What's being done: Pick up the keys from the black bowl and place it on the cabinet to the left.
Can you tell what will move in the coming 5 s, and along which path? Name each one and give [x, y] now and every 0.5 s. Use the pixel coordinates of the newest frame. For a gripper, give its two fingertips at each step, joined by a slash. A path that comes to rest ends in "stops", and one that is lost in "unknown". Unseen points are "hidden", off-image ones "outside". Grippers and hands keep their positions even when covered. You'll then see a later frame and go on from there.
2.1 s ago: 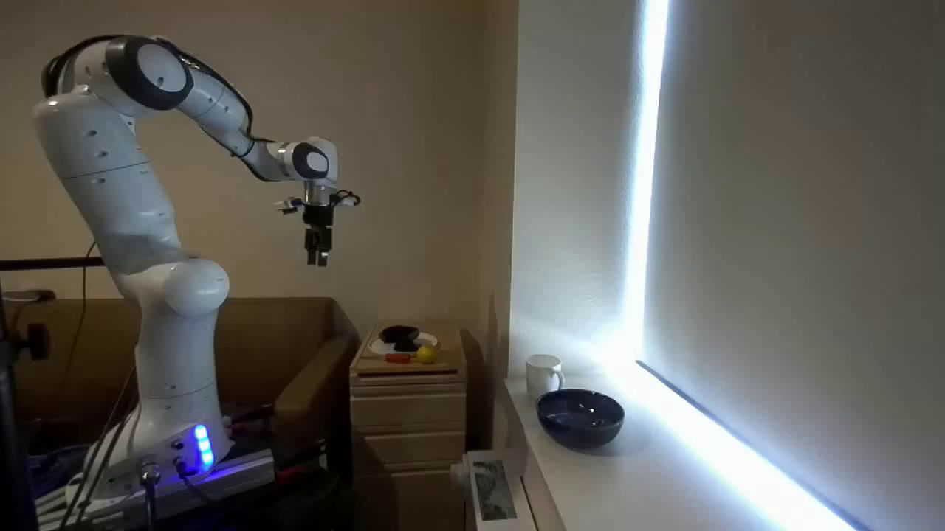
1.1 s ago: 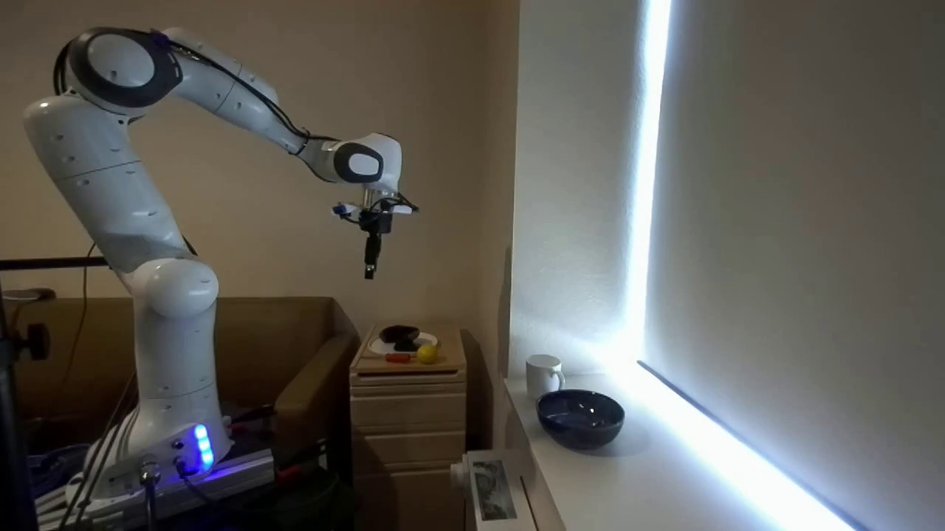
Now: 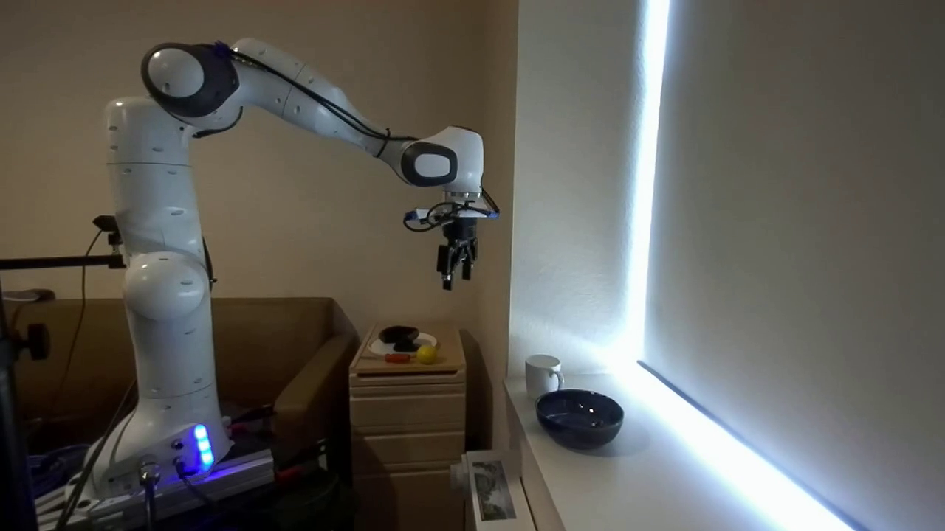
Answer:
gripper: [450, 288]/[466, 279] [489, 313]/[514, 304] [529, 344]/[560, 334] [547, 365]/[583, 354] [554, 389]/[593, 385] [558, 401]/[599, 407] [560, 405]/[600, 410] [564, 412]/[603, 418] [568, 409]/[605, 420] [567, 418]/[603, 433] [566, 417]/[600, 432]

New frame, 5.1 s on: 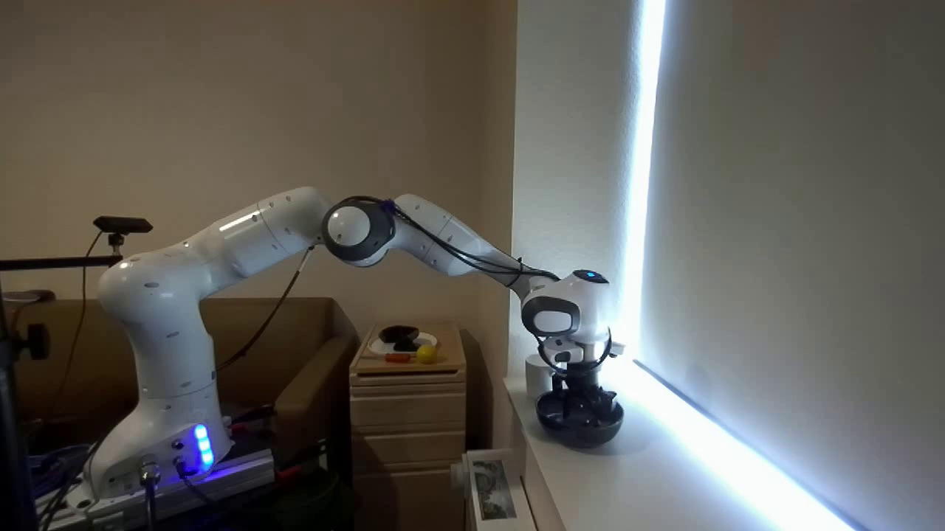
keys: [582, 419] [582, 419] [582, 400] [583, 376] [548, 349] [513, 337] [486, 336] [444, 313] [433, 307] [406, 295] [406, 293]
gripper: [568, 418]/[597, 431] [579, 422]/[589, 426] [583, 421]/[587, 422] [586, 382]/[591, 383] [552, 345]/[556, 345] [508, 340]/[513, 340] [486, 338]/[490, 338] [439, 312]/[441, 311] [433, 309]/[435, 308] [405, 297]/[407, 296] [403, 295]/[405, 294]

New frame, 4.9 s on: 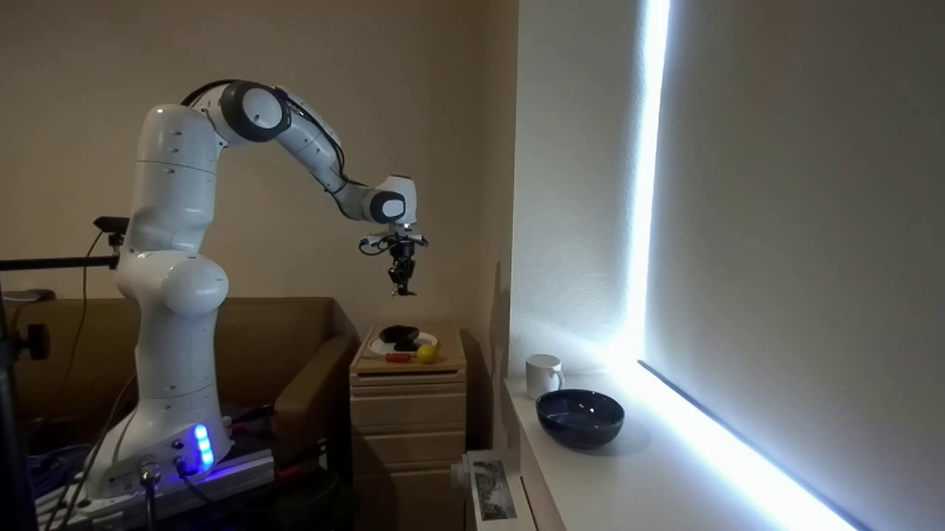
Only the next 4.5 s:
keys: [403, 292] [424, 299] [429, 305] [435, 313] [442, 322] [444, 332] [447, 346] stops
gripper: [403, 294]/[404, 293] [424, 300]/[425, 299] [429, 307]/[431, 305] [434, 315]/[436, 314] [441, 325]/[444, 324] [444, 337]/[446, 335] [446, 349]/[449, 347] [449, 349]/[451, 347] [445, 343]/[455, 334] [429, 312]/[447, 303]

